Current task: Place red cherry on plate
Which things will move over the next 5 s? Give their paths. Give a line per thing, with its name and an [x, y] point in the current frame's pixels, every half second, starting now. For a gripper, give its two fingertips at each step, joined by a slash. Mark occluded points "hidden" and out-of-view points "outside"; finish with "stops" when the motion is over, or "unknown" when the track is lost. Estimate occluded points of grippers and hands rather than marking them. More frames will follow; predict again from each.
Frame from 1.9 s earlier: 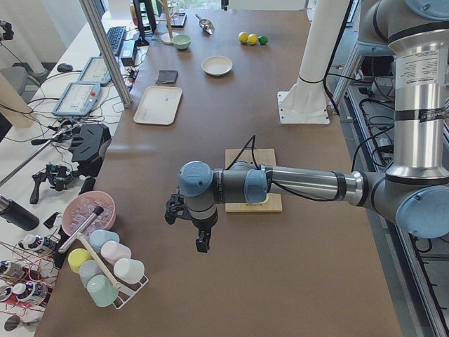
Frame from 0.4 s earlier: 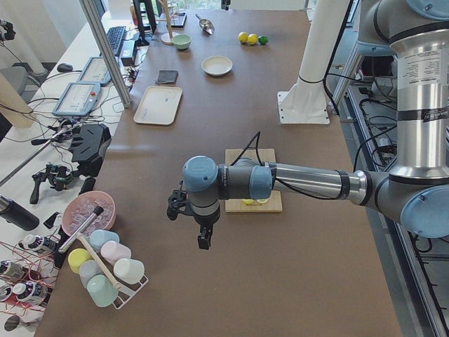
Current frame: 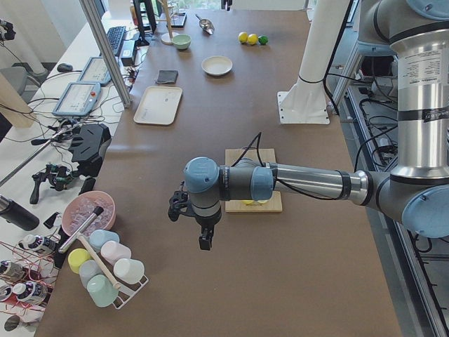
cream round plate: [217, 65] [217, 65] [217, 65] [217, 65] [217, 65] [217, 65] [217, 65] [217, 67] [216, 72] [223, 88] [228, 99]
robot's left gripper: [208, 246]/[214, 221] [207, 244]/[213, 219] [204, 243]/[212, 218] [206, 231]/[214, 207] [207, 230]/[213, 205] [207, 231]/[213, 207] [207, 232]/[213, 207] [207, 232]/[213, 207] [208, 217]/[211, 193] [222, 194]/[221, 174] [238, 181]/[234, 163]
robot's right gripper: [230, 13]/[226, 8] [230, 14]/[227, 8] [231, 16]/[226, 12] [230, 32]/[225, 29] [227, 48]/[223, 43] [218, 57]/[215, 52] [217, 60]/[215, 57] [217, 62]/[217, 61] [216, 66]/[215, 66] [224, 82]/[224, 82] [231, 92]/[231, 91]

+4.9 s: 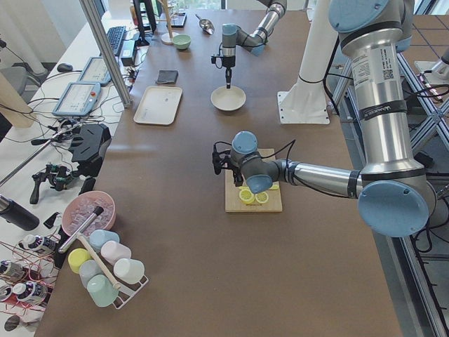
robot's left gripper: [235, 184]/[232, 165] [243, 174]/[240, 157] [243, 171]/[241, 158] [242, 169]/[241, 162] [242, 168]/[241, 164] [242, 163]/[241, 161] [236, 137]/[236, 135] [228, 104]/[227, 102] [230, 101]/[230, 100] [233, 103]/[232, 100] [228, 107]/[223, 93]
robot's right gripper: [230, 91]/[230, 90] [232, 94]/[232, 94] [233, 94]/[233, 94] [232, 95]/[232, 92] [228, 90]/[228, 86] [225, 85]/[225, 81] [222, 67]/[222, 63] [223, 55]/[222, 51] [224, 52]/[223, 47] [225, 50]/[224, 46] [225, 46]/[224, 42]

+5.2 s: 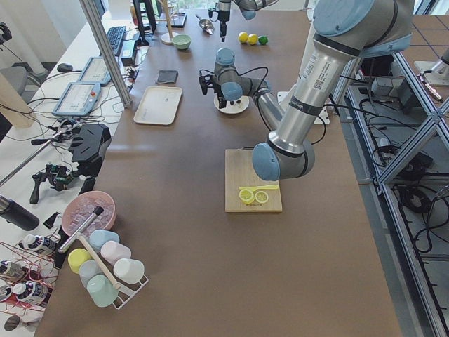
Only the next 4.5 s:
robot's left gripper: [220, 109]/[216, 95] [195, 146]/[199, 131] [182, 210]/[190, 190] [181, 237]/[189, 213] [183, 239]/[190, 214] [183, 240]/[190, 215] [186, 241]/[193, 216] stops
robot's right gripper: [225, 44]/[223, 40] [221, 33]/[219, 28] [220, 19]/[217, 14] [222, 16]/[220, 11] [225, 15]/[223, 11] [221, 12]/[219, 7] stops

